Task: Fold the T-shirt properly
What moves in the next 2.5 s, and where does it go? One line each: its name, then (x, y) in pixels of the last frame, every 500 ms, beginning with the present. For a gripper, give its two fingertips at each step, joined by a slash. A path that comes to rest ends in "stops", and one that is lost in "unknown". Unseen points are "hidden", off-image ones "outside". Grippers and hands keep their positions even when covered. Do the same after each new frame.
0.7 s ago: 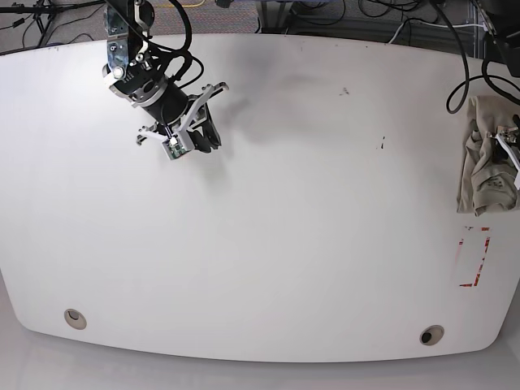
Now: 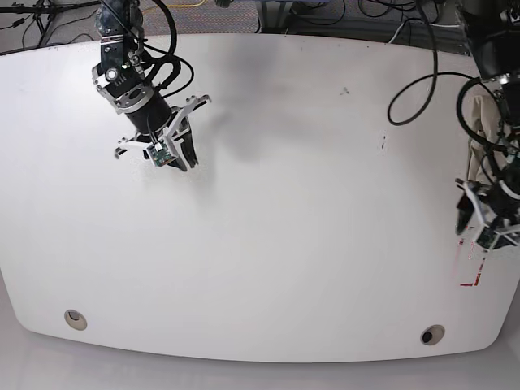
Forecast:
robot's left gripper: (494, 252)/(471, 238) (422, 199)/(395, 188) (388, 102)/(361, 92) (378, 27)/(352, 20) outside outside
robot's right gripper: (198, 163)/(190, 168) (164, 158)/(157, 160) (163, 96)/(155, 98) (169, 26)/(162, 28) outside outside

